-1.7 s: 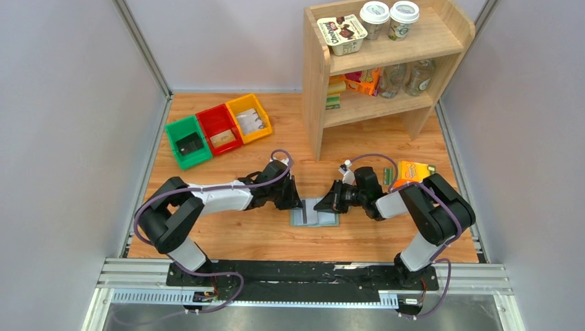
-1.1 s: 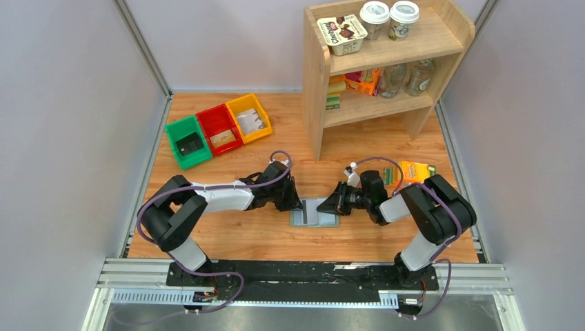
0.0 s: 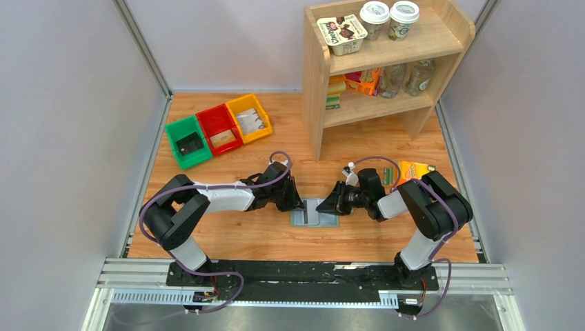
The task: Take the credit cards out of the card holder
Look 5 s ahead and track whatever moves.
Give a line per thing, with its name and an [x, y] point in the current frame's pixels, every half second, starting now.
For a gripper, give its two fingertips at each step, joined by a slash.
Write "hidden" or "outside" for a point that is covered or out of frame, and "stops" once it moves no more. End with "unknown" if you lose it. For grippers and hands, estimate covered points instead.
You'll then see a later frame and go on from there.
grey credit card with black stripe: [310, 212] [310, 212] [311, 212] [314, 212] [314, 212] [320, 211] [331, 208] [328, 202] [319, 200] hidden hidden
robot's left gripper: [305, 208]/[305, 208] [305, 208]/[305, 208] [305, 208]/[305, 208] [304, 208]/[304, 208] [305, 208]/[305, 208] [305, 209]/[305, 209] [305, 208]/[305, 208] [291, 195]/[304, 191] [294, 193]/[307, 181] [297, 194]/[304, 185] [301, 190]/[301, 190]
robot's right gripper: [316, 207]/[318, 208] [316, 207]/[317, 207] [316, 207]/[316, 207] [321, 207]/[321, 207] [320, 208]/[322, 209] [322, 207]/[322, 207] [336, 204]/[336, 204] [335, 195]/[335, 195] [315, 197]/[315, 197] [308, 200]/[308, 200] [307, 200]/[308, 199]

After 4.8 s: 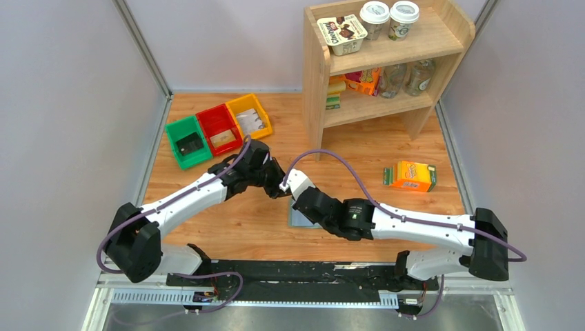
grey credit card with black stripe: hidden [290, 185] [277, 162] [265, 140] [253, 120] stops
robot's left gripper: [301, 191]/[301, 191] [284, 183]/[284, 183] [254, 145]/[254, 145] [246, 116]/[246, 116] [250, 117]/[251, 117] [235, 119]/[244, 113] [257, 170]/[269, 167] [261, 209]/[271, 206] [266, 216]/[276, 213] [275, 214]/[285, 213] [283, 208]/[291, 207]
robot's right gripper: [307, 200]/[307, 200] [303, 202]/[324, 185] [321, 188]/[348, 180] [329, 188]/[355, 182] [329, 189]/[355, 183] [328, 189]/[354, 183] [313, 205]/[338, 199] [302, 218]/[328, 213] [298, 217]/[323, 212] [306, 212]/[322, 212] [306, 209]/[318, 210]

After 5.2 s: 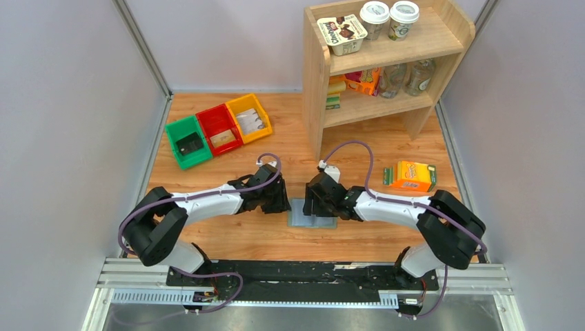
robot's left gripper: [283, 209]/[290, 208] [285, 209]/[293, 208] [291, 207]/[300, 206] [297, 209]/[305, 207] [309, 206]/[313, 205] [310, 208]/[310, 208] [309, 208]/[309, 208] [305, 207]/[305, 207] [302, 209]/[302, 209] [298, 214]/[298, 214] [294, 214]/[294, 214]
robot's right gripper: [305, 209]/[320, 210] [323, 211]/[332, 212] [323, 211]/[331, 212] [323, 211]/[331, 212] [322, 210]/[331, 212] [328, 209]/[341, 212] [316, 211]/[326, 211] [301, 220]/[306, 219] [315, 214]/[320, 214] [308, 210]/[314, 211] [304, 212]/[309, 213]

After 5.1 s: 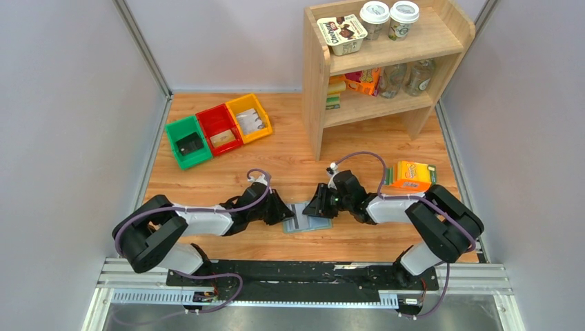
grey credit card with black stripe: [299, 217] [298, 217] [298, 217] [296, 217] [297, 217] [298, 217] [300, 217] [300, 217] [301, 217] [301, 217] [314, 214]
robot's left gripper: [293, 215]/[294, 214] [282, 217]/[285, 216] [283, 217]/[284, 217] [280, 217]/[281, 217] [285, 210]/[286, 210] [287, 214]/[287, 214] [290, 212]/[290, 212] stops
robot's right gripper: [303, 212]/[308, 213] [302, 212]/[307, 214] [302, 213]/[304, 214] [303, 215]/[303, 215] [303, 215]/[303, 215] [303, 215]/[303, 215] [306, 214]/[306, 214] [309, 213]/[310, 213] [307, 212]/[309, 213] [307, 213]/[307, 214] [319, 210]/[319, 210]

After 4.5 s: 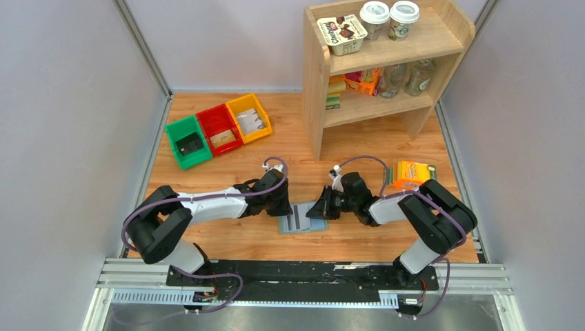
grey credit card with black stripe: [301, 217] [314, 214] hidden hidden hidden [288, 195] [270, 177] [256, 141] [253, 120] stops
robot's left gripper: [291, 212]/[291, 212] [292, 212]/[292, 212] [273, 197]/[287, 195] [264, 190]/[278, 185] [278, 193]/[289, 186] [285, 189]/[285, 189] [263, 175]/[263, 175] [246, 137]/[246, 137] [249, 117]/[249, 117] [242, 123]/[250, 118] [235, 119]/[245, 114]
robot's right gripper: [307, 213]/[307, 214] [319, 210]/[319, 210] [322, 202]/[322, 202] [305, 204]/[305, 204] [295, 204]/[295, 204] [291, 203]/[292, 202] [306, 192]/[332, 181] [321, 194]/[345, 190] stops

